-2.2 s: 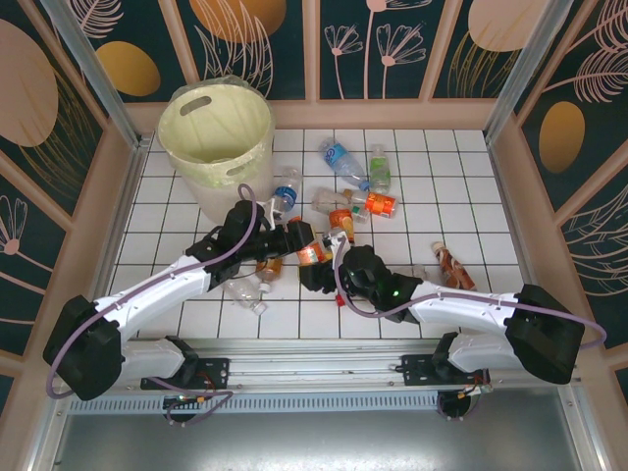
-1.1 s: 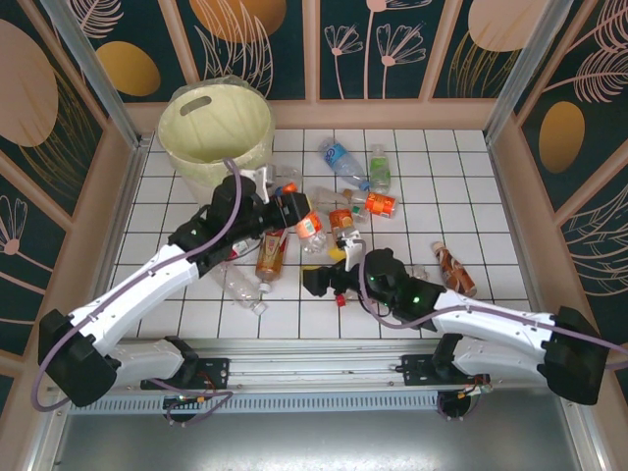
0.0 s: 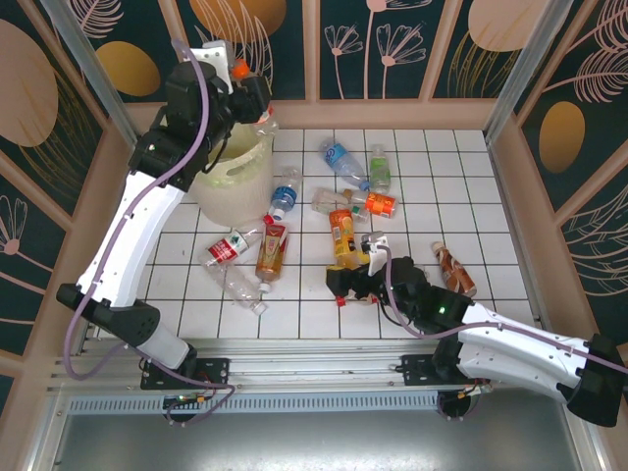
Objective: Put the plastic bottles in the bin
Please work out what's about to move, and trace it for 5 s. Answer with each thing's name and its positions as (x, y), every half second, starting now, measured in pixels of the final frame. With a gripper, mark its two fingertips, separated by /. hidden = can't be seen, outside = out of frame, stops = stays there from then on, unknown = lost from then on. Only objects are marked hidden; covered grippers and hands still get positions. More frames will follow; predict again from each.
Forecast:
clear bottle with orange cap: (256, 101) (232, 103) hidden hidden hidden hidden hidden hidden hidden hidden hidden
brown coffee bottle: (454, 271) (454, 271) (454, 271) (454, 271) (454, 271) hidden (454, 271) (454, 272) (454, 272) (447, 273) (434, 273)
robot's left gripper: (237, 85)/(260, 82) (210, 85)/(233, 83) (224, 107)/(247, 106) (229, 119)/(255, 119) (215, 116)/(252, 116) (217, 116)/(254, 123) (288, 180)/(312, 198) (294, 205)/(312, 227) stops
robot's right gripper: (329, 268)/(357, 255) (329, 267)/(358, 254) (331, 268)/(360, 255) (336, 267)/(367, 257) (354, 256)/(379, 253) (380, 240)/(407, 245) (427, 222)/(453, 237) (441, 231)/(470, 250) (436, 239)/(465, 258) (430, 246)/(455, 261) (423, 256)/(442, 266)

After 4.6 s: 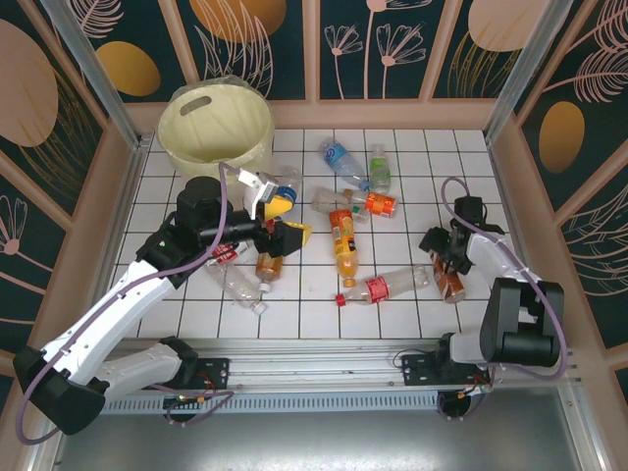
brown coffee bottle: (446, 273) (433, 273) (430, 266) (428, 249) (405, 208) (364, 212) (357, 216) (344, 190) (295, 161) (244, 131) (224, 131)
robot's left gripper: (292, 206)/(310, 228) (292, 206)/(310, 228) (293, 206)/(311, 228) (303, 224)/(321, 238) (334, 233)/(351, 246) (347, 228)/(366, 240) (355, 228)/(365, 234) (343, 205)/(357, 210) (276, 137)/(296, 140) (214, 126)/(235, 124) (214, 138)/(237, 137)
robot's right gripper: (428, 247)/(452, 262) (422, 257)/(440, 266) (426, 248)/(438, 253) (427, 227)/(438, 231) (398, 180)/(409, 182) (357, 183)/(365, 185) (351, 188)/(359, 189) (353, 194)/(374, 191) (357, 225)/(378, 215) (359, 229)/(382, 220) (358, 229)/(382, 224)

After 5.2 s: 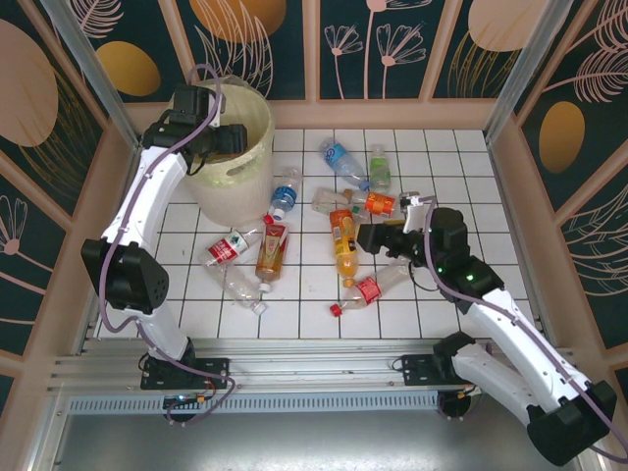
orange juice bottle: (343, 244) (343, 244) (343, 244) (343, 244) (340, 237) (331, 223) (325, 225) (325, 226) (317, 190) (263, 117) (218, 95)
robot's left gripper: (212, 139)/(239, 138) (195, 124)/(234, 123) (209, 152)/(245, 158) (243, 189)/(271, 198) (255, 204)/(279, 212) (292, 212)/(310, 218) (316, 212)/(335, 214) (322, 208)/(334, 208) (314, 180)/(330, 181) (247, 98)/(272, 98) (199, 77)/(227, 76)
robot's right gripper: (358, 227)/(382, 225) (358, 233)/(377, 233) (346, 251)/(371, 250) (335, 263)/(360, 260) (333, 259)/(351, 257) (321, 240)/(336, 236) (317, 246)/(329, 239) (317, 248)/(328, 240) (320, 250)/(338, 236) (336, 249)/(359, 237) (342, 253)/(367, 245)

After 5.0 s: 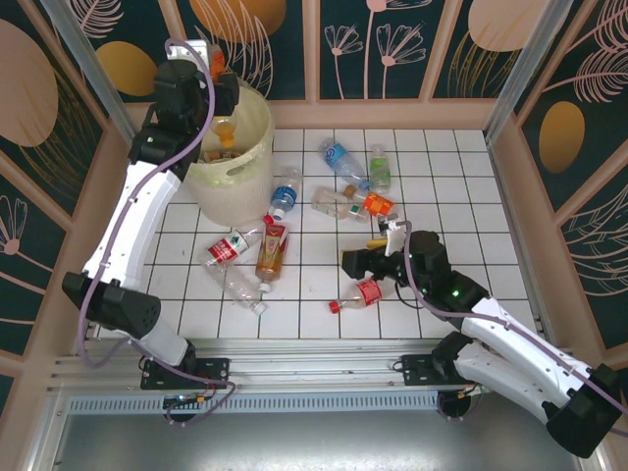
orange juice bottle: (218, 95) (214, 117) (211, 139) (210, 154) (209, 159) hidden hidden hidden hidden hidden hidden
clear cola bottle with red label and cap: (375, 288) (375, 288) (375, 288) (375, 288) (375, 288) (373, 285) (374, 281) (380, 276) (375, 265) (365, 254) (361, 255)
robot's left gripper: (198, 77)/(226, 76) (183, 106)/(209, 104) (187, 121)/(217, 118) (171, 101)/(212, 97) (223, 144)/(257, 154) (266, 197)/(291, 214) (295, 241)/(318, 259) (309, 258)/(332, 274) (323, 268)/(342, 276) (348, 262)/(362, 271) (357, 262)/(368, 269)
robot's right gripper: (342, 253)/(367, 245) (351, 254)/(378, 249) (363, 257)/(392, 258) (386, 258)/(418, 272) (388, 269)/(415, 288) (384, 265)/(404, 282) (381, 260)/(399, 274) (377, 256)/(391, 264) (371, 229)/(384, 233) (354, 224)/(366, 225) (349, 224)/(360, 225)

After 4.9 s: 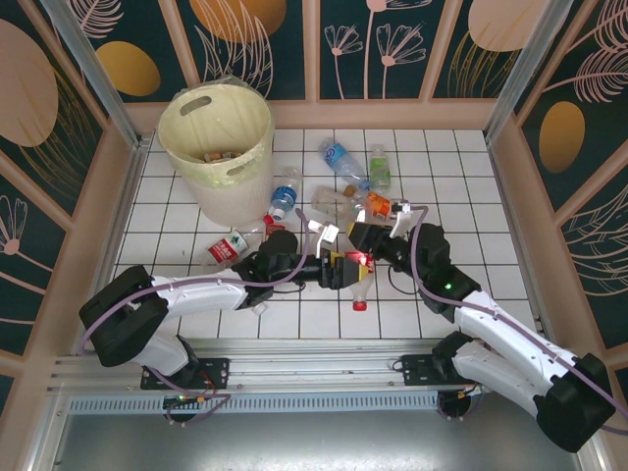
clear cola bottle with red label and cap: (361, 255) (360, 253) (351, 240) (336, 169) (279, 80) (223, 77) (226, 107) (230, 137) stops
robot's left gripper: (355, 263)/(367, 270) (360, 261)/(368, 265) (352, 253)/(363, 256) (333, 184)/(350, 188) (271, 100)/(295, 104) (213, 95)/(239, 97) (222, 120)/(249, 124) (211, 111)/(250, 115) (184, 158)/(224, 154) (179, 252)/(212, 234) (208, 302)/(233, 279)
robot's right gripper: (350, 225)/(360, 226) (351, 223)/(361, 223) (351, 225)/(373, 224) (358, 243)/(378, 232) (357, 247)/(377, 236) (356, 249)/(376, 239) (355, 248)/(375, 240) (351, 249)/(373, 244) (326, 272)/(348, 261) (301, 290)/(323, 275) (294, 292)/(316, 275)

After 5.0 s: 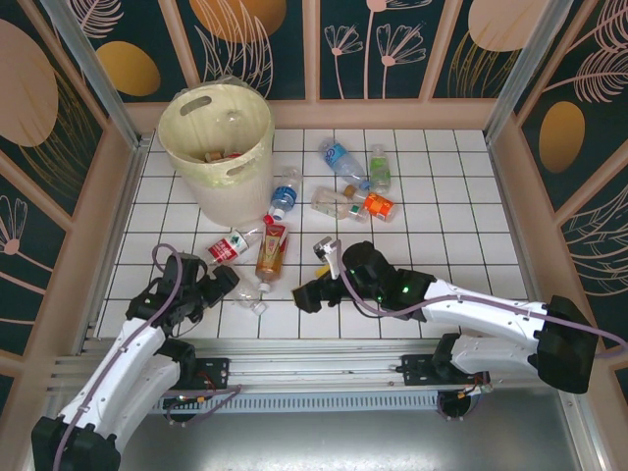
unlabelled clear bottle with white cap: (237, 287) (238, 289) (239, 289) (240, 285) (242, 271) (235, 200) (225, 107) (229, 99) (236, 118) (239, 140) (241, 140)
robot's left gripper: (208, 301)/(232, 279) (221, 298)/(238, 279) (227, 288)/(240, 274) (228, 284)/(238, 273) (230, 265)/(240, 257) (220, 200)/(234, 194) (209, 95)/(226, 91) (209, 75)/(229, 74) (230, 101)/(248, 105) (228, 113)/(254, 118) (209, 101)/(249, 106)
robot's right gripper: (294, 292)/(316, 275) (297, 295)/(320, 278) (301, 296)/(323, 279) (308, 286)/(333, 270) (326, 271)/(354, 256) (345, 255)/(376, 243) (342, 253)/(373, 242) (341, 254)/(372, 242) (343, 254)/(374, 243) (347, 249)/(377, 239) (348, 229)/(372, 221)

